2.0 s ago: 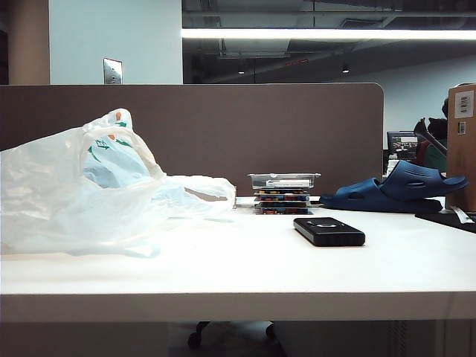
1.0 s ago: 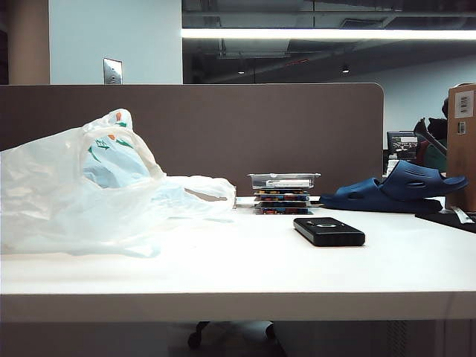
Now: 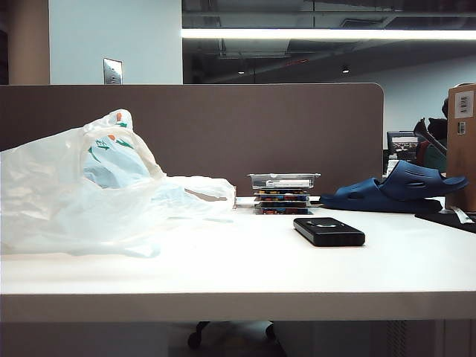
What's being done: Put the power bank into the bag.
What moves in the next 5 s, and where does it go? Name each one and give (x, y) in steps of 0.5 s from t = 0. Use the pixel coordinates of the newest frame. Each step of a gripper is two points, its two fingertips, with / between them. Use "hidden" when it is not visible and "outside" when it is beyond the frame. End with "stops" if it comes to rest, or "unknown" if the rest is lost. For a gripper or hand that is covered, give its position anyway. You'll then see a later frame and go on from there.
robot's right gripper: outside outside outside (309, 83)/(359, 97) (278, 163)/(326, 168) (288, 204)/(337, 203) (306, 210)/(357, 213) (303, 214)/(355, 217) (300, 221)/(352, 223) (298, 235)/(350, 236) (296, 233)/(347, 235)

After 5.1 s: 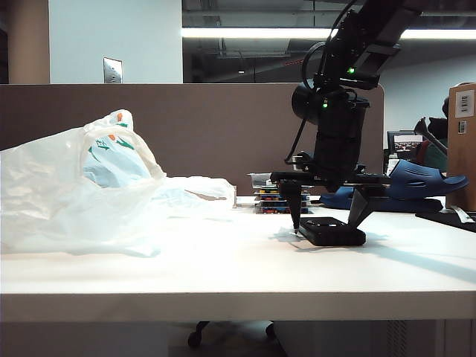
black power bank: (329, 231) (329, 231) (329, 231) (328, 225) (328, 202) (325, 183) (321, 164) (310, 154) (300, 151) (294, 150) (293, 149)
robot's left gripper: outside outside outside outside outside outside outside (18, 4)/(49, 4) (82, 41)/(114, 44) (99, 90)/(132, 97) (100, 116)/(130, 130)
robot's right gripper: (296, 233)/(347, 235) (303, 233)/(341, 234) (303, 233)/(341, 234) (304, 226)/(342, 227) (303, 198)/(341, 200) (299, 186)/(338, 190) (295, 166)/(333, 173) (286, 150)/(323, 159) (276, 147)/(312, 156) (269, 145)/(305, 155) (267, 144)/(303, 154)

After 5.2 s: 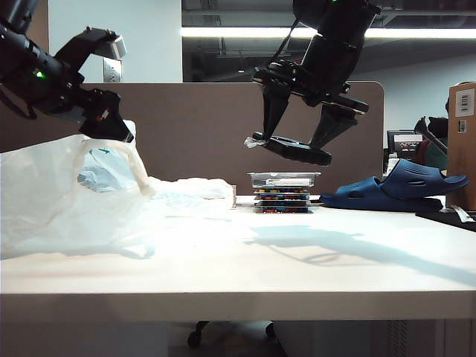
black power bank: (292, 149) (273, 145) (254, 150) (239, 167) (224, 182) (208, 171) (193, 210) (186, 240) (187, 245) hidden hidden
white plastic bag: (94, 196) (100, 194) (118, 189) (142, 186) (167, 186) (162, 186) (141, 183) (132, 186) (131, 193) stops
robot's left gripper: (99, 124)/(129, 139) (120, 125)/(120, 125) (144, 115)/(145, 115) (157, 108)/(158, 108) (167, 98)/(168, 98) (171, 96)/(171, 96) (179, 77)/(179, 77) (174, 94)/(174, 94) (164, 108)/(164, 108) (157, 113)/(158, 113) (176, 93)/(182, 71)
robot's right gripper: (266, 144)/(303, 154) (247, 138)/(283, 153) (228, 131)/(264, 149) (201, 159)/(238, 179) (191, 170)/(227, 190) (182, 154)/(215, 174) (154, 192)/(188, 212) (149, 219)/(188, 238) (171, 183)/(219, 204) (219, 160)/(266, 177) (261, 140)/(305, 154)

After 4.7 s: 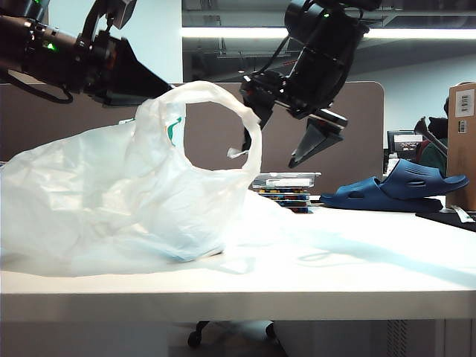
robot's left gripper: (170, 100)/(176, 95) (179, 82)/(181, 58) (95, 34)/(121, 30) outside outside outside outside outside outside outside outside
robot's right gripper: (243, 152)/(288, 167) (269, 130)/(313, 143) (337, 87)/(368, 95) (413, 66)/(413, 66) outside outside outside outside outside outside outside

